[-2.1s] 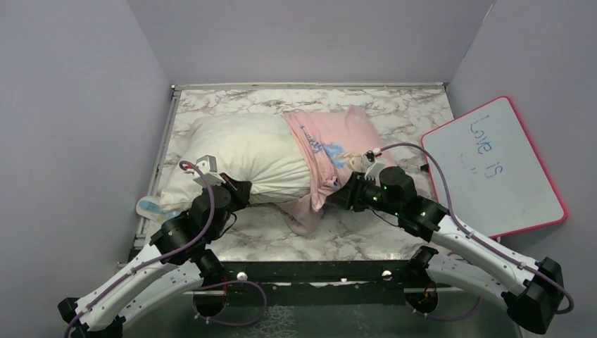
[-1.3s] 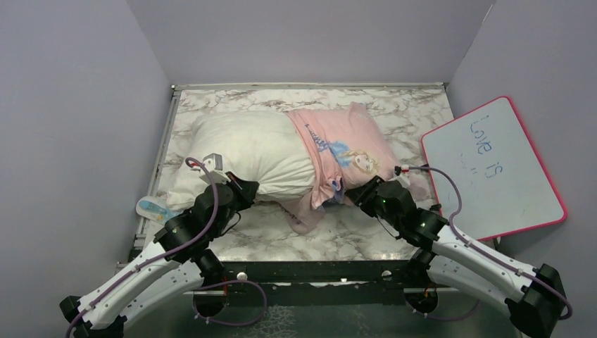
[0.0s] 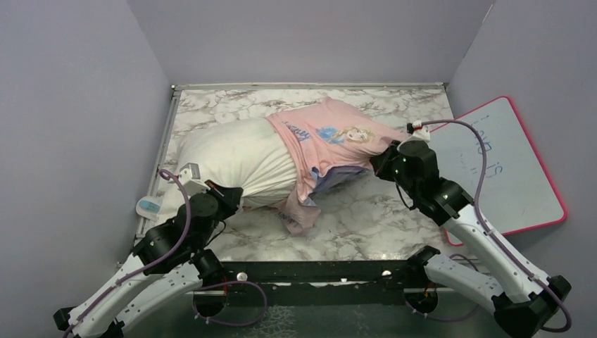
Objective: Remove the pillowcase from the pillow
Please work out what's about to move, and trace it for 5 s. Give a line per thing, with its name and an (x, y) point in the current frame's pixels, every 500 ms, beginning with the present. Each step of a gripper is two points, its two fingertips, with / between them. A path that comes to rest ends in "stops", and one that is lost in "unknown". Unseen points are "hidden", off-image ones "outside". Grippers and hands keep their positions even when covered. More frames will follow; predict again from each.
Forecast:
pink printed pillowcase: (330, 151) (327, 149) (333, 148) (337, 147) (338, 145) (335, 148) (334, 149) (339, 146) (339, 146) (340, 152) (346, 157)
robot's left gripper: (238, 188)/(238, 188) (237, 190)/(237, 190) (265, 192)/(265, 192) (270, 191)/(270, 191) (264, 189)/(264, 189) (254, 190)/(254, 190) (263, 193)/(263, 193) (270, 191)/(270, 191) (256, 187)/(256, 187) (256, 193)/(256, 193) (257, 195)/(257, 195)
robot's right gripper: (374, 158)/(375, 158) (373, 153)/(374, 153) (356, 183)/(366, 191) (353, 164)/(358, 178) (361, 166)/(361, 166) (372, 156)/(376, 158) (349, 182)/(359, 191) (326, 183)/(328, 185) (363, 164)/(363, 164) (356, 165)/(369, 167) (353, 125)/(372, 125)

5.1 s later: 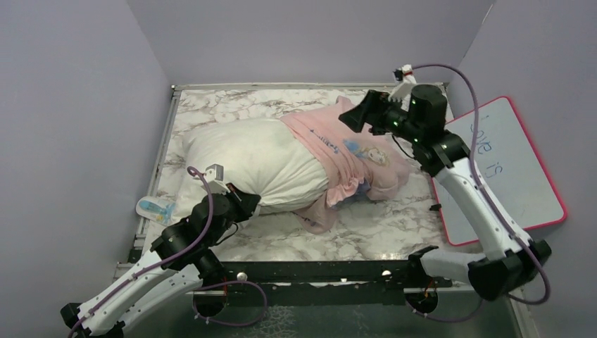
white pillow: (271, 163) (272, 163) (274, 181) (277, 186) (282, 191) (289, 198) (285, 196) stops
pink printed pillowcase: (347, 158) (349, 162) (351, 167) (352, 172) (353, 179) (354, 187) (348, 181) (341, 175) stops
robot's left gripper: (258, 195)/(258, 195) (260, 197)/(261, 197) (259, 146)/(284, 147) (242, 135)/(264, 132) (263, 147)/(263, 147) (260, 162)/(260, 162) (254, 168)/(254, 168) (240, 162)/(240, 162) (241, 163)/(241, 163) stops
robot's right gripper: (341, 117)/(360, 117) (320, 117)/(337, 117) (324, 151)/(338, 150) (328, 158)/(341, 158) (330, 137)/(350, 135) (315, 120)/(335, 115) (325, 139)/(325, 139) (363, 85)/(363, 85) (319, 89)/(335, 86) (298, 135)/(310, 133) (330, 109)/(330, 109)

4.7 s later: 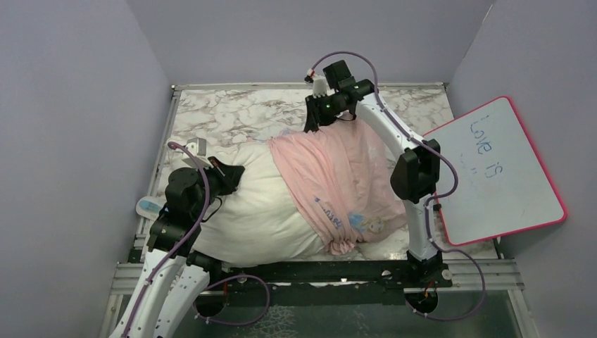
white pillow: (282, 196) (282, 193) (282, 193) (281, 193) (280, 193) (279, 193) (278, 193) (278, 192) (274, 187) stops
pink printed pillowcase: (340, 185) (340, 176) (340, 175) (341, 177) (346, 177) (351, 177) (352, 180) (356, 182) (355, 177) (356, 175) (356, 172)
robot's left gripper: (242, 167)/(242, 167) (240, 166)/(240, 166) (240, 167)/(240, 167) (241, 168)/(241, 168) (239, 171)/(239, 171) (235, 170)/(235, 170) (235, 167)/(235, 167) (236, 164)/(236, 164) (242, 151)/(242, 151) (236, 141)/(253, 137) (288, 136)/(307, 140)
robot's right gripper: (306, 132)/(308, 131) (354, 99)/(354, 99) (338, 89)/(349, 89) (289, 125)/(303, 118) (312, 127)/(312, 127) (341, 105)/(346, 104) (306, 129)/(319, 123) (334, 117)/(335, 117) (361, 115)/(391, 114) (378, 152)/(396, 165) (366, 155)/(368, 160)

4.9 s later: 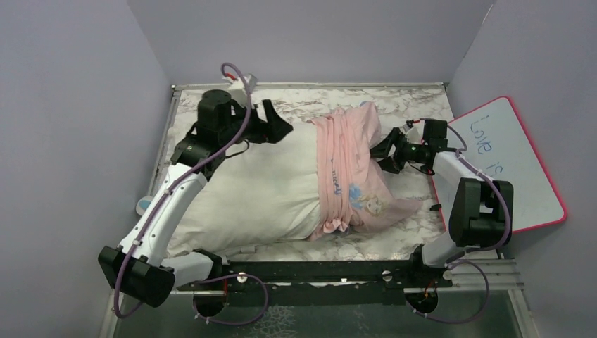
white pillow: (273, 184) (274, 183) (275, 183) (274, 183) (274, 182) (274, 182) (274, 178) (274, 172) (274, 169) (270, 164) (271, 162)
pink printed pillowcase: (356, 173) (357, 170) (359, 167) (357, 167) (357, 171) (357, 172) (355, 168) (352, 161) (351, 161) (343, 163) (344, 161)
robot's left gripper: (272, 125)/(291, 126) (287, 163)/(299, 165) (280, 165)/(293, 166) (279, 164)/(292, 165) (279, 161)/(288, 162) (267, 148)/(288, 148) (290, 184)/(306, 189) (296, 237)/(318, 242) (290, 217)/(310, 206) (276, 187)/(276, 187) (283, 191)/(283, 191)
robot's right gripper: (365, 154)/(371, 164) (382, 142)/(382, 142) (406, 134)/(406, 134) (407, 124)/(407, 124) (388, 143)/(398, 158) (391, 171)/(407, 188) (379, 195)/(380, 197) (381, 173)/(382, 174) (383, 174)/(383, 175) (396, 167)/(396, 167) (380, 178)/(388, 188)

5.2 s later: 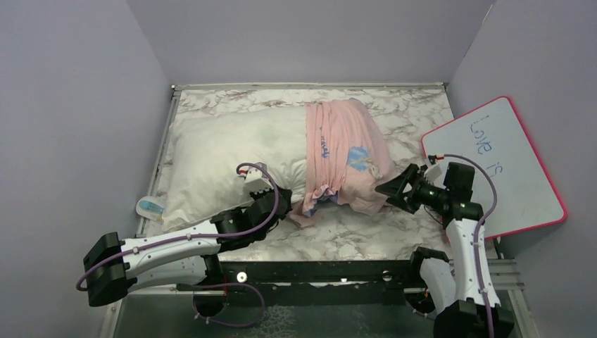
white pillow: (273, 162) (275, 162) (275, 161) (274, 162) (270, 166) (267, 169) (267, 173) (266, 181) (267, 185) (271, 193) (269, 195)
pink printed pillowcase: (346, 159) (348, 156) (348, 156) (347, 157) (345, 161) (349, 167) (355, 174) (359, 175) (361, 181) (358, 187) (355, 192)
robot's left gripper: (289, 190)/(289, 190) (294, 190)/(294, 190) (297, 190)/(297, 190) (294, 189)/(294, 189) (285, 189)/(285, 189) (291, 201)/(291, 201) (289, 201)/(299, 202) (288, 157)/(315, 160) (268, 109)/(289, 107) (293, 136)/(293, 136) (287, 142)/(287, 142)
robot's right gripper: (377, 188)/(386, 199) (368, 191)/(374, 203) (326, 190)/(343, 194) (331, 182)/(334, 182) (330, 182)/(340, 181) (337, 137)/(361, 135) (315, 138)/(335, 135) (321, 156)/(336, 155) (326, 166)/(340, 164) (329, 118)/(353, 117) (330, 128)/(343, 126)

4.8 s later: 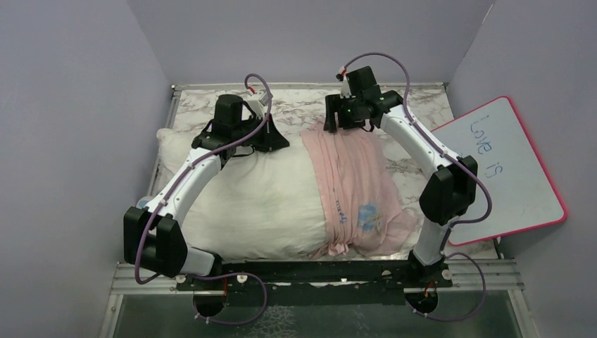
white pillow: (270, 195) (269, 193) (269, 193) (268, 193) (267, 191) (267, 189) (268, 189) (268, 189) (266, 184) (264, 180) (262, 181)
pink printed pillowcase: (355, 193) (354, 189) (354, 189) (360, 192) (363, 190) (363, 187) (362, 185) (362, 184) (365, 166) (371, 155) (359, 162)
robot's left gripper: (288, 142)/(288, 142) (285, 140)/(285, 140) (285, 140)/(285, 140) (284, 139)/(284, 139) (282, 137)/(282, 137) (279, 133)/(279, 133) (280, 132)/(280, 132) (279, 132)/(279, 132) (274, 130)/(274, 130) (263, 130)/(263, 130) (268, 129)/(268, 129)
robot's right gripper: (325, 128)/(342, 126) (365, 117)/(365, 117) (323, 106)/(344, 104) (334, 126)/(334, 126) (342, 115)/(363, 115) (395, 138)/(415, 151) (371, 174)/(394, 181) (386, 180)/(386, 180) (430, 125)/(430, 125) (456, 113)/(456, 113) (363, 141)/(364, 142)

